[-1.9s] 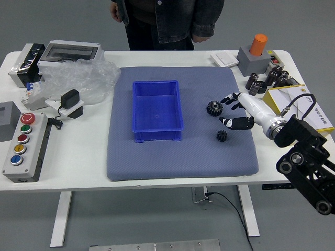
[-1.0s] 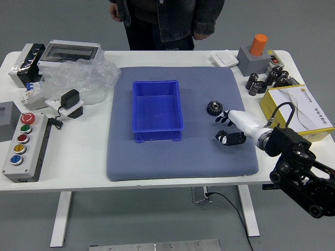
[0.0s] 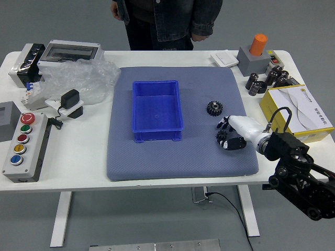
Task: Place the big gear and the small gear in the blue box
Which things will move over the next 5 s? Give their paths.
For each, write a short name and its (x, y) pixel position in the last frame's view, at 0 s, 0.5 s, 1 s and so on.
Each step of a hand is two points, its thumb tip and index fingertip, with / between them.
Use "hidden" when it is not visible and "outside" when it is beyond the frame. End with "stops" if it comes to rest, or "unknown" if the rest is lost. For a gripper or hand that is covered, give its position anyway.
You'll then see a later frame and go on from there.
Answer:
small black gear: (222, 136) (222, 136) (222, 136) (222, 135) (224, 130) (214, 105) (186, 94) (167, 99) (152, 117) (150, 121) (150, 121)
white and black robot hand: (220, 141)/(218, 128) (218, 143)/(217, 132) (221, 141)/(218, 132) (221, 140)/(218, 132) (222, 135)/(218, 127) (213, 111)/(209, 100) (185, 101)/(181, 89) (166, 106)/(161, 94) (158, 111)/(158, 85) (178, 104)/(179, 78) (204, 107)/(206, 87)

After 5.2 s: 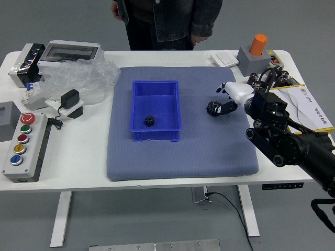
white and black robot hand: (215, 109)/(217, 92) (214, 111)/(216, 96) (210, 109)/(212, 94) (209, 110)/(212, 96) (210, 113)/(212, 100) (208, 113)/(211, 102) (206, 111)/(210, 101) (208, 113)/(212, 103) (208, 109)/(211, 100) (208, 102)/(210, 96) (207, 104)/(211, 89)

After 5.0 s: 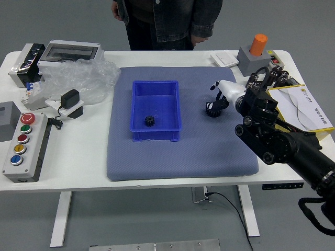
big black gear: (214, 110) (214, 110) (214, 109) (213, 109) (213, 109) (213, 104) (203, 83) (174, 81) (158, 93) (154, 102) (150, 118)
white and black robot hand: (207, 104)/(211, 89) (203, 112)/(211, 93) (204, 116)/(212, 98) (205, 116)/(212, 101) (206, 115)/(212, 101) (207, 110)/(213, 96) (196, 90)/(202, 75) (168, 90)/(172, 72) (153, 103)/(156, 84) (150, 111)/(153, 92) (148, 114)/(152, 93)

